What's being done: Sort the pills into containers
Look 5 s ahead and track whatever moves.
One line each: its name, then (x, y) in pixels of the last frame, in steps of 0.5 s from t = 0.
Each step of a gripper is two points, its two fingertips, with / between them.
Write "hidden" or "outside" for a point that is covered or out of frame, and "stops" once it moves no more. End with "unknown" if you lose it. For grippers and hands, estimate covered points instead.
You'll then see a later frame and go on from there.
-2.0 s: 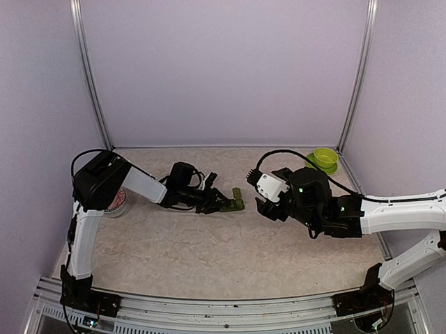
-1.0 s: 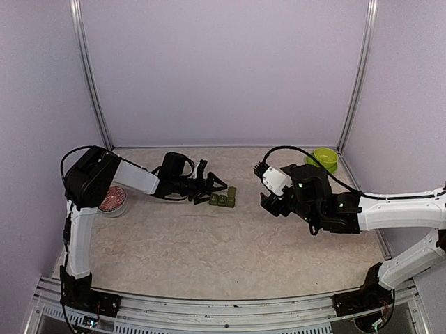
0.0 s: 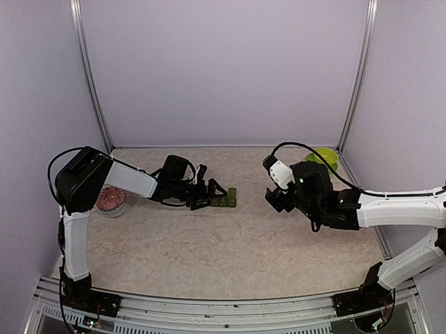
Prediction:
white pill bottle: hidden (293, 202) (293, 202) (293, 202) hidden (282, 202) (260, 208) (227, 222) hidden hidden (220, 231)
white bottle cap: hidden hidden hidden hidden hidden hidden (242, 207) (227, 216) hidden hidden (220, 225)
robot's left gripper: (211, 203)/(226, 195) (212, 201)/(228, 193) (209, 185)/(227, 179) (183, 169)/(207, 167) (165, 180)/(190, 177) (162, 182)/(186, 178) (156, 185)/(179, 181) (151, 184)/(174, 179) (146, 186)/(169, 181) (134, 187)/(155, 178) (140, 183)/(160, 176)
robot's right gripper: (268, 189)/(291, 168) (281, 184)/(305, 168) (287, 188)/(308, 180) (284, 192)/(299, 187) (288, 199)/(297, 196) (285, 199)/(292, 197) (258, 207)/(264, 202) (222, 223)/(226, 216) (213, 233)/(216, 225) (214, 235)/(217, 225) (216, 232)/(228, 205)

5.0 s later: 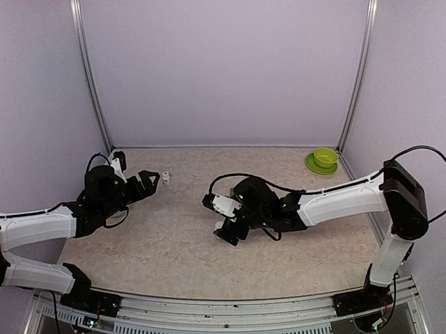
white pill bottle: (220, 231) (220, 231) (220, 231) (220, 231) (220, 231) (220, 231) (220, 231) (222, 230) (229, 214) (233, 201) (234, 194)
white bottle cap: (220, 225) (220, 225) (220, 225) (220, 225) (220, 225) hidden (220, 225) (221, 224) (225, 207) (226, 195) (226, 189)
robot's left gripper: (138, 183)/(158, 175) (186, 194)/(208, 206) (200, 202)/(221, 219) (204, 210)/(224, 229) (210, 217)/(224, 231) (214, 220)/(224, 229) (217, 223)/(223, 229) (219, 223)/(224, 228) (224, 202)/(228, 207) (224, 192)/(227, 197) (223, 184)/(225, 187)
robot's right gripper: (215, 234)/(227, 207) (251, 191)/(269, 175) (260, 193)/(280, 180) (258, 196)/(279, 183) (257, 199)/(277, 184) (257, 200)/(277, 185) (258, 200)/(277, 185) (258, 200)/(275, 185) (253, 216)/(264, 193) (242, 220)/(250, 190) (230, 218)/(242, 190)

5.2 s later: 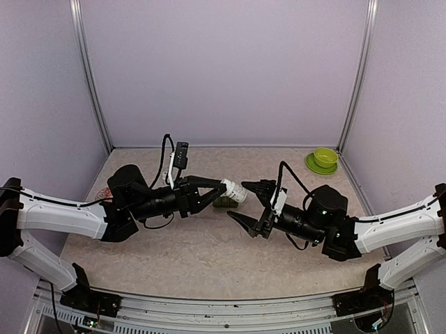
white pill bottle: (235, 191) (236, 192) (237, 193) (237, 193) (236, 194) (234, 208) (233, 215) (233, 216) (232, 213) (231, 209) (229, 206)
white bottle cap: (226, 186) (227, 187) (228, 188) (229, 188) (228, 190) (224, 205) (223, 213) (222, 214) (222, 211) (221, 207) (219, 203)
robot's left gripper: (223, 184)/(225, 187) (225, 186)/(227, 189) (226, 187)/(227, 190) (225, 186)/(227, 189) (221, 187)/(226, 197) (206, 182)/(214, 211) (219, 197)/(218, 225) (223, 205)/(223, 222) (228, 201)/(229, 211) (233, 193)/(237, 205) (224, 177)/(225, 205)
robot's right gripper: (228, 213)/(242, 185) (228, 203)/(239, 183) (229, 201)/(238, 185) (229, 200)/(236, 189) (230, 203)/(236, 192) (229, 216)/(232, 204) (237, 220)/(235, 210) (232, 226)/(229, 217) (234, 217)/(233, 206) (229, 213)/(232, 200) (229, 211)/(232, 199)

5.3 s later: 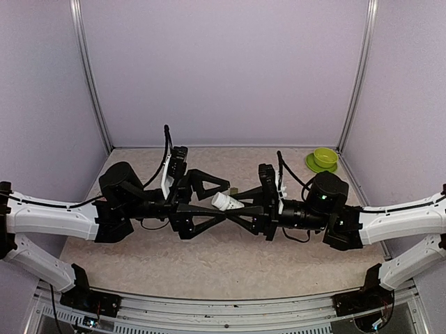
white pill bottle: (229, 204) (233, 199) (241, 190) (233, 200) (225, 207) (225, 206) (228, 204) (231, 203) (233, 202) (242, 197) (253, 193)
white bottle cap: (219, 200) (223, 195) (232, 184) (223, 196) (215, 205) (215, 202) (217, 200) (218, 199) (217, 195) (204, 190) (197, 189)
robot's left gripper: (229, 184)/(224, 215) (227, 190)/(222, 221) (226, 190)/(220, 222) (218, 180)/(217, 209) (227, 191)/(223, 220) (226, 190)/(224, 214) (224, 192)/(224, 205) (225, 193)/(225, 199) (222, 185)/(224, 187) (211, 180)/(216, 180) (193, 198)/(200, 199)
robot's right gripper: (225, 212)/(227, 201) (230, 207)/(233, 197) (240, 191)/(244, 183) (229, 212)/(231, 201) (221, 217)/(223, 207) (221, 214)/(223, 204) (224, 211)/(227, 201) (225, 212)/(228, 202) (229, 209)/(233, 198) (234, 208)/(238, 197) (248, 200)/(253, 189)

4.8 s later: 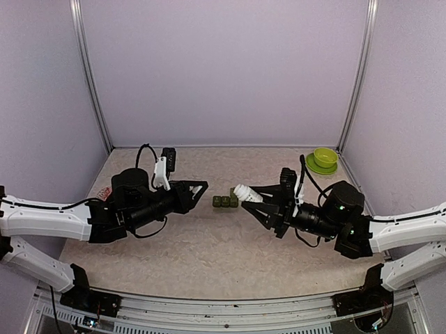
white pill bottle: (248, 195) (257, 192) (260, 195) (263, 194) (259, 199) (251, 197) (244, 197) (242, 198) (242, 199) stops
white bottle cap: (197, 189) hidden hidden hidden (197, 231) stops
robot's left gripper: (200, 184)/(206, 184) (190, 214)/(198, 215) (194, 226)/(204, 228) (190, 220)/(212, 223) (181, 195)/(206, 196) (179, 191)/(204, 196) (175, 196)/(199, 202) (172, 195)/(196, 200) stops
robot's right gripper: (243, 203)/(248, 191) (252, 199)/(257, 188) (255, 201)/(261, 190) (259, 199)/(264, 189) (253, 204)/(259, 197) (245, 200)/(250, 193) (239, 200)/(244, 195) (238, 202)/(243, 197) (238, 202)/(243, 198) (238, 205)/(243, 201) (238, 206)/(244, 202)

